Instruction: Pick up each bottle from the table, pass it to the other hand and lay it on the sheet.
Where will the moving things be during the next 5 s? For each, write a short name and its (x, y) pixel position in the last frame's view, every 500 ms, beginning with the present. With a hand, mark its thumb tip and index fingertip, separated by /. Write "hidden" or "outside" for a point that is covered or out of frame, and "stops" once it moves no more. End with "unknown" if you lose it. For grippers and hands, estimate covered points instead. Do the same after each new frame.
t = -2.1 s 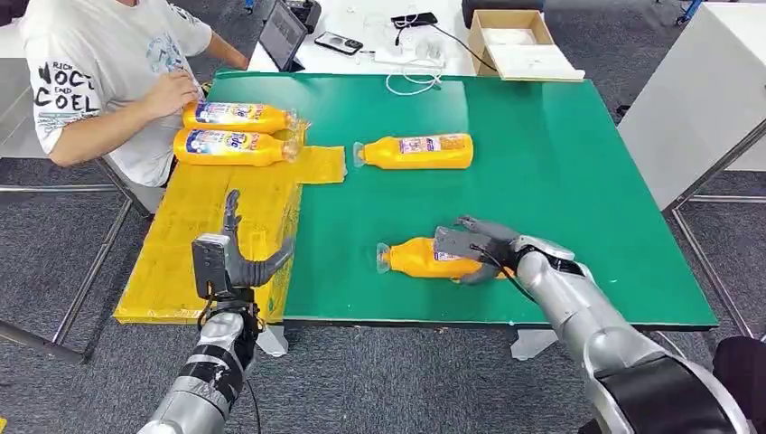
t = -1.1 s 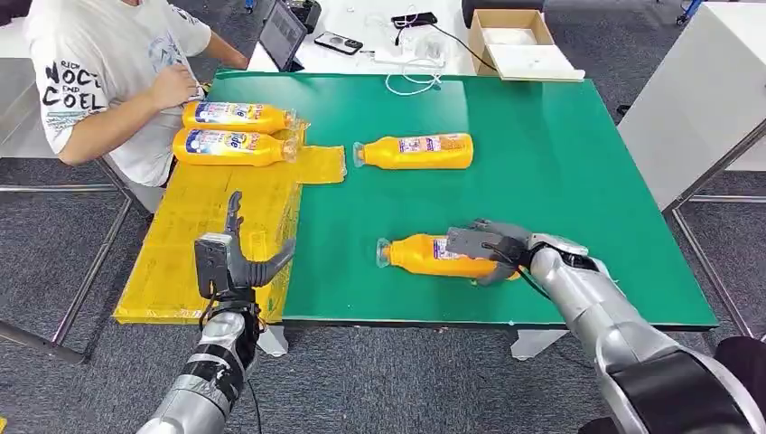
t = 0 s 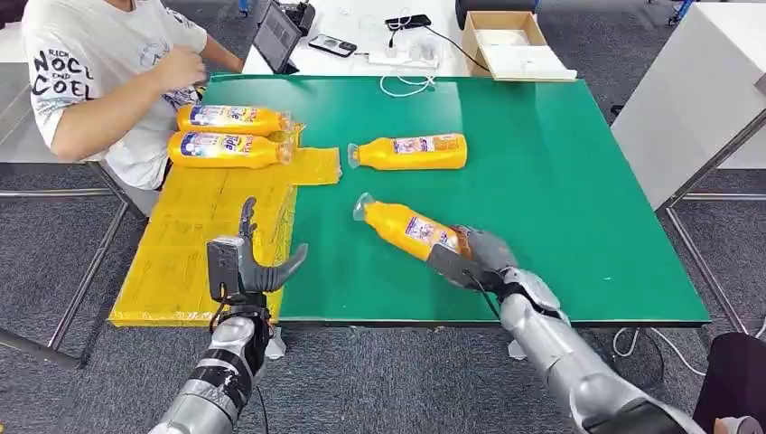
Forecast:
orange detergent bottle: (420, 235) (490, 150) (464, 180) (394, 214) (331, 239) (321, 254) (322, 258) (321, 255) (320, 246) (261, 206) (229, 201)
orange detergent bottle: (410, 152) (414, 151) (440, 241) (446, 265) stops
left robot hand: (305, 245)/(253, 198) (311, 242)/(259, 198) (333, 249)/(299, 188) (354, 263)/(321, 190) (358, 265)/(321, 200) (351, 265)/(323, 205) (350, 263)/(335, 219) (349, 256)/(335, 220) (347, 246)/(328, 212) (298, 200)/(265, 183) (265, 201)/(239, 179)
right robot hand: (438, 269)/(457, 228) (481, 204)/(533, 162) (461, 234)/(505, 187) (404, 265)/(436, 214) (354, 289)/(370, 231) (345, 301)/(358, 245) (344, 305)/(359, 249) (339, 303)/(361, 241) (333, 296)/(364, 225) (374, 276)/(399, 199) (389, 256)/(429, 184)
human hand on the left: (195, 54)/(205, 71) (366, 146)/(377, 158) (384, 225)/(391, 249) (337, 199)/(335, 230) (160, 52)/(173, 57) (197, 73)/(208, 77) (195, 67)/(206, 73) stops
human hand on the right: outside outside outside outside outside outside outside outside outside (673, 399)/(643, 394) (655, 396)/(627, 391)

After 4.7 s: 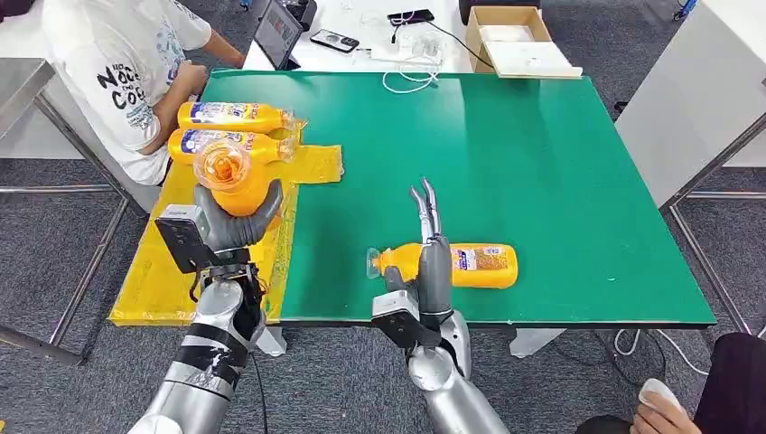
orange detergent bottle: (238, 189) (222, 208) (213, 230) (215, 246) (224, 246) (226, 246) (223, 232) (221, 193) (223, 186) stops
left robot hand: (278, 181)/(239, 171) (256, 214)/(239, 183) (244, 243)/(239, 202) (253, 252)/(244, 214) (274, 239)/(255, 204) (267, 214)/(241, 187) (230, 198)/(168, 171) (242, 206)/(163, 166) (255, 215)/(181, 170) (266, 224)/(197, 174) (274, 231)/(208, 180)
right robot hand: (390, 267)/(413, 188) (389, 248)/(440, 181) (382, 235)/(455, 176) (370, 237)/(447, 178) (363, 248)/(431, 185) (355, 261)/(412, 193) (364, 273)/(399, 207) (398, 278)/(420, 220) (419, 282)/(433, 222) (444, 285)/(451, 224) (471, 287)/(475, 225)
human hand on the left: (195, 65)/(207, 72) (194, 65)/(207, 72) (197, 61)/(208, 71) (195, 58)/(205, 72) (176, 64)/(193, 74) (157, 81)/(170, 91) (164, 222)/(153, 248) (171, 175)/(165, 206) outside outside outside
human hand on the right: (673, 399)/(643, 394) (643, 394)/(616, 388) (625, 392)/(595, 388) (634, 395)/(598, 393) (659, 397)/(622, 392) (703, 411)/(677, 407) (731, 424)/(713, 426) (734, 423)/(717, 427) (730, 421)/(712, 426) (728, 418)/(709, 424) outside

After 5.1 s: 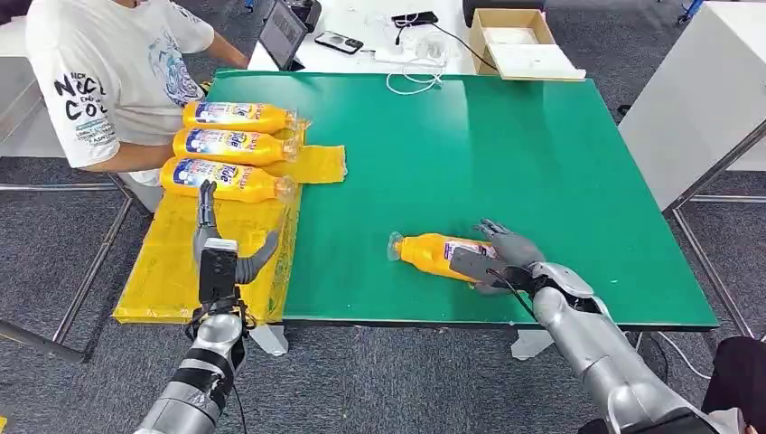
orange detergent bottle: (457, 258) (454, 249) (439, 206) (481, 175) (382, 216) (345, 228) (332, 234) (312, 223) (292, 213) (273, 203) (243, 200)
left robot hand: (275, 233)/(209, 181) (285, 235)/(223, 183) (312, 240)/(257, 188) (354, 245)/(319, 183) (371, 260)/(336, 195) (370, 264)/(335, 201) (364, 260)/(339, 201) (345, 243)/(318, 197) (326, 225)/(296, 193) (308, 207)/(275, 189) (259, 219)/(242, 174)
right robot hand: (473, 288)/(476, 225) (467, 277)/(472, 234) (446, 248)/(468, 200) (471, 222)/(518, 175) (393, 259)/(420, 207) (363, 283)/(377, 217) (351, 289)/(363, 228) (343, 289)/(361, 226) (336, 288)/(359, 224) (328, 288)/(358, 222) (366, 266)/(388, 198)

